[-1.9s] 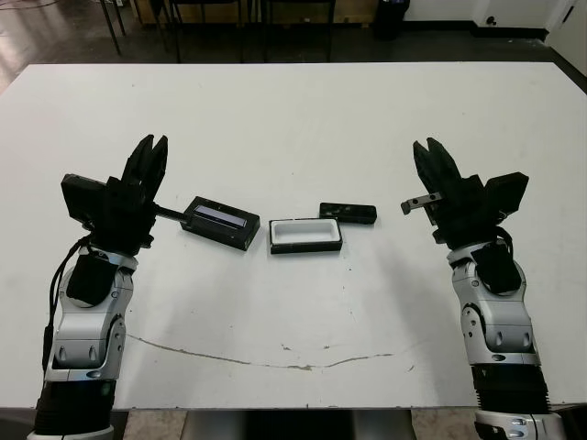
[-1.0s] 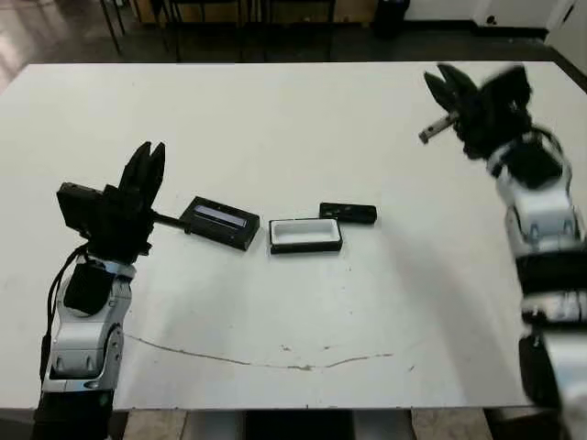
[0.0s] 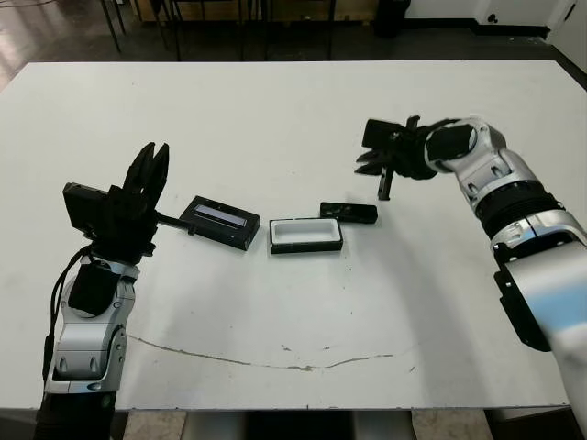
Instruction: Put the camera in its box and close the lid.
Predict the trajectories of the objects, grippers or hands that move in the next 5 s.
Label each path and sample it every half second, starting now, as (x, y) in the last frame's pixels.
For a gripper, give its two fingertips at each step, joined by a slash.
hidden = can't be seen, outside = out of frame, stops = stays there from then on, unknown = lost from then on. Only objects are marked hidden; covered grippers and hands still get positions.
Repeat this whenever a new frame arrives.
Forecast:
right gripper: (356, 161)/(354, 171) (358, 184)/(358, 194) (358, 193)/(357, 202) (359, 200)/(358, 208) (361, 203)/(361, 212) (361, 207)/(362, 215) (368, 194)/(367, 203) (381, 171)/(377, 180) (393, 148)/(386, 158) (385, 179)/(365, 210) (382, 189)/(354, 234)

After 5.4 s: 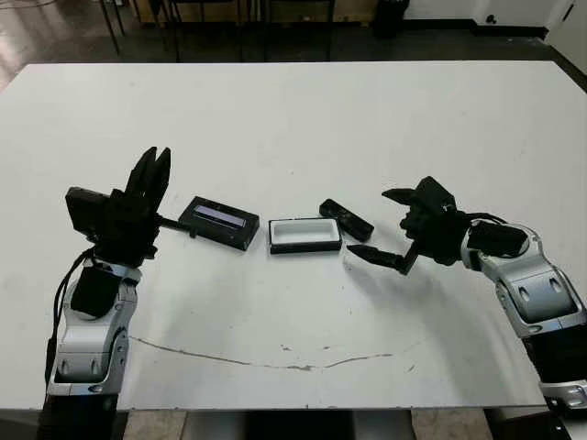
slim black camera: (347, 221) (347, 219) (348, 217) (349, 215) (351, 196) (354, 177) (348, 170) (326, 206) (322, 218) (316, 222) (309, 225)
right gripper: (382, 193)/(346, 247) (378, 200)/(348, 240) (374, 206)/(351, 234) (371, 212)/(353, 228) (371, 196)/(358, 212) (372, 180)/(364, 195) (365, 172)/(361, 187) (345, 195)/(343, 216) (339, 204)/(339, 226) (332, 207)/(333, 229) (325, 209)/(327, 232)

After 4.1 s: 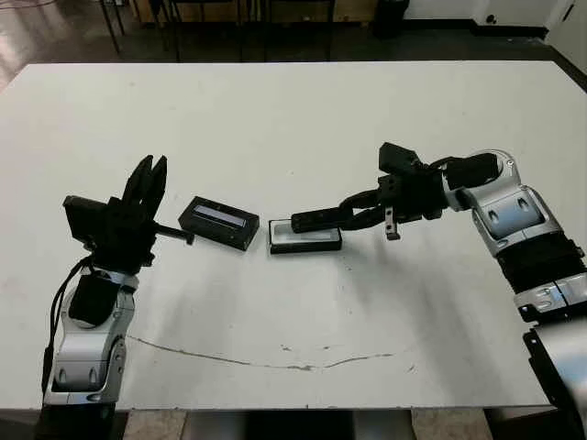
slim black camera: (322, 219) (315, 222) (308, 226) (302, 229) stops
left gripper: (151, 155)/(165, 157) (153, 156)/(166, 158) (154, 158)/(168, 159) (155, 159)/(169, 160) (154, 163)/(168, 164) (153, 163)/(167, 163) (160, 159)/(173, 161) (193, 143)/(202, 150) (226, 126)/(231, 138) (219, 176)/(217, 186) (196, 203)/(191, 210)
right gripper: (338, 205)/(338, 227) (331, 208)/(332, 230) (323, 210)/(325, 233) (317, 213)/(320, 235) (318, 208)/(322, 236) (329, 160)/(327, 217) (358, 113)/(322, 174) (360, 139)/(338, 176) (361, 165)/(354, 178) (363, 170)/(356, 182) (364, 174)/(357, 186)

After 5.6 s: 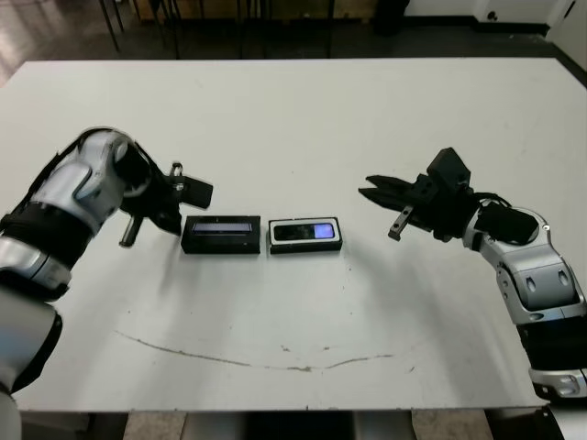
black box lid: (221, 235) (229, 243) stops
left gripper: (181, 226)/(178, 236) (185, 249)/(182, 259) (182, 258)/(179, 269) (120, 190)/(117, 201) (115, 140)/(121, 164) (168, 139)/(186, 204) (193, 177)/(197, 251) (207, 206)/(210, 274) (205, 214)/(212, 277) (209, 227)/(222, 278) (213, 240)/(227, 274)
right gripper: (365, 178)/(358, 190) (364, 179)/(357, 191) (363, 179)/(356, 191) (363, 180)/(356, 192) (363, 183)/(356, 194) (364, 184)/(357, 195) (365, 189)/(359, 200) (365, 191)/(358, 202) stops

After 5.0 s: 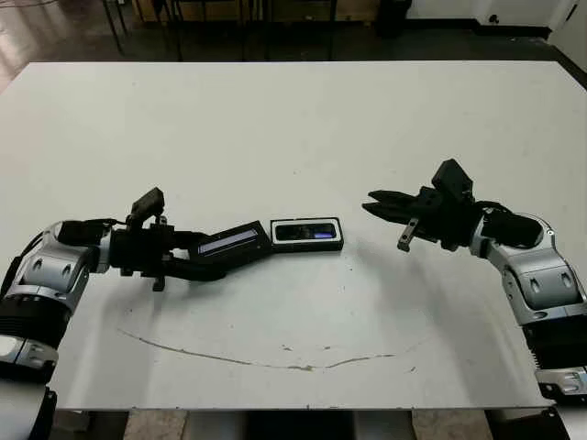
black box lid: (230, 247) (208, 201) (219, 183) (252, 210) (261, 215) (269, 218) (283, 228) (298, 227) (304, 230) (311, 233) (315, 235)
left gripper: (213, 240)/(227, 274) (191, 203)/(208, 227) (202, 179)/(222, 213) (234, 201)/(248, 240) (242, 209)/(254, 248) (248, 213)/(258, 253) (262, 223)/(267, 263) (277, 223)/(282, 262) (284, 222)/(287, 262) (291, 221)/(292, 263) (288, 219)/(289, 263)
right gripper: (368, 193)/(361, 204) (368, 196)/(361, 207) (372, 193)/(365, 204) (380, 188)/(374, 199) (386, 187)/(380, 198) stops

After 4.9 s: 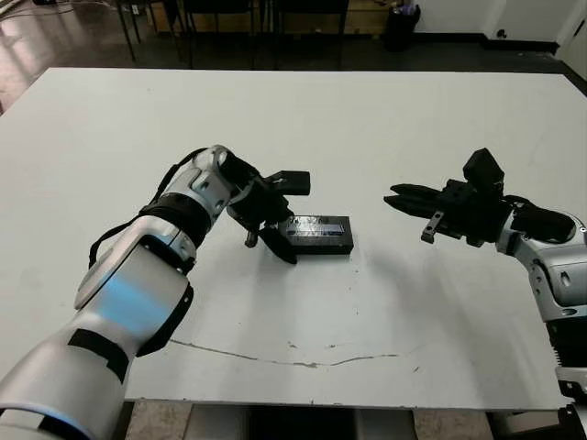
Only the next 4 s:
left gripper: (296, 221)/(296, 263) (254, 212)/(259, 261) (212, 203)/(222, 259) (170, 193)/(185, 258) (242, 173)/(258, 200) (294, 184)/(307, 188) (305, 219)/(314, 223) (281, 202)/(293, 205) (192, 145)/(208, 147)
right gripper: (390, 187)/(383, 198) (388, 189)/(381, 200) (386, 190)/(379, 201) (383, 192)/(377, 203) (388, 179)/(380, 189) (391, 173)/(382, 182) (390, 175)/(382, 185) (389, 174)/(380, 184) (397, 150)/(385, 159)

